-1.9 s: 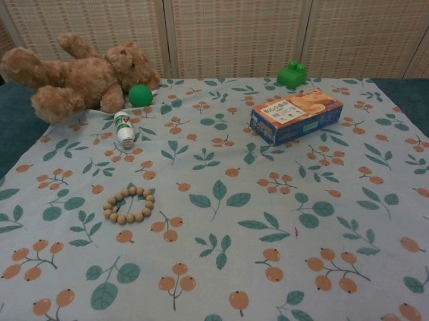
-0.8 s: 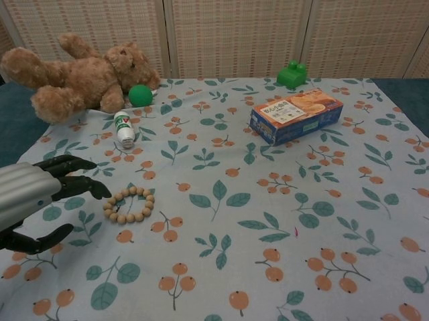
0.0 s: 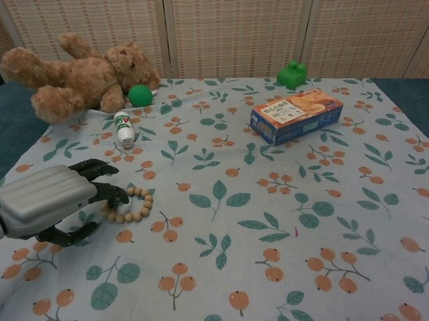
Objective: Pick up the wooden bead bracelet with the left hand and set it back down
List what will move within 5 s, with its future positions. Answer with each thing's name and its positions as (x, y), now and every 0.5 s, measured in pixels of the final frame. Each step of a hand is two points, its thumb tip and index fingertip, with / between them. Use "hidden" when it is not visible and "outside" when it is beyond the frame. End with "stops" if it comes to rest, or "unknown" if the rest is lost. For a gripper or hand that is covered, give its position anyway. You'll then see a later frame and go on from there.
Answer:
wooden bead bracelet: (127, 205) (123, 207) (122, 206) (112, 208) (99, 215) (89, 204) (64, 162) (28, 158) (45, 110) (51, 121) (67, 126)
left robot hand: (97, 225)/(126, 201) (97, 229)/(123, 214) (97, 227)/(121, 213) (96, 226)/(115, 213) (94, 229)/(109, 218) (88, 207)/(96, 199) (66, 161)/(75, 151) (28, 147)/(35, 146) (52, 98)/(46, 98) (56, 107)/(52, 104) (47, 88)/(74, 110)

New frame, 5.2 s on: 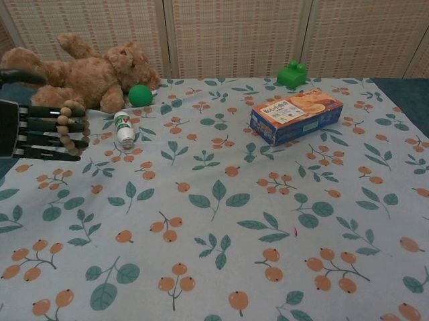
wooden bead bracelet: (73, 128) (70, 111) (72, 141) (78, 148) (82, 152) (85, 155) (86, 154) (87, 157) (90, 159) (90, 161) (89, 163)
left robot hand: (44, 81)/(83, 112) (32, 71)/(63, 92) (45, 106)/(65, 124) (54, 116)/(73, 133) (62, 124)/(79, 137) (70, 130)/(82, 139) (68, 128)/(83, 139) (70, 142)/(84, 142) (72, 145)/(90, 143) (65, 129)/(92, 146) (75, 144)/(91, 148)

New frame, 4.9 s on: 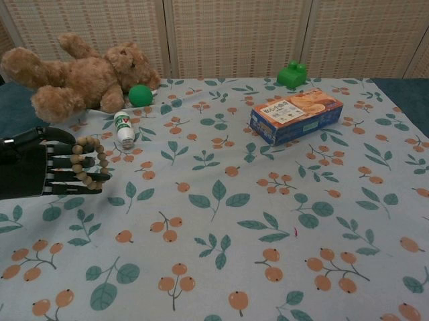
wooden bead bracelet: (89, 162) (89, 166) (90, 167) (91, 167) (87, 168) (82, 170) (81, 172) (78, 173) (85, 179) (103, 184) (116, 193)
left robot hand: (74, 142)/(91, 148) (75, 151)/(89, 151) (74, 156)/(89, 152) (76, 152)/(92, 153) (78, 135)/(95, 154) (77, 141)/(89, 157) (77, 152)/(88, 158) (83, 166)/(95, 162) (91, 183)/(106, 182) (92, 198)/(113, 200) (94, 196)/(109, 188)

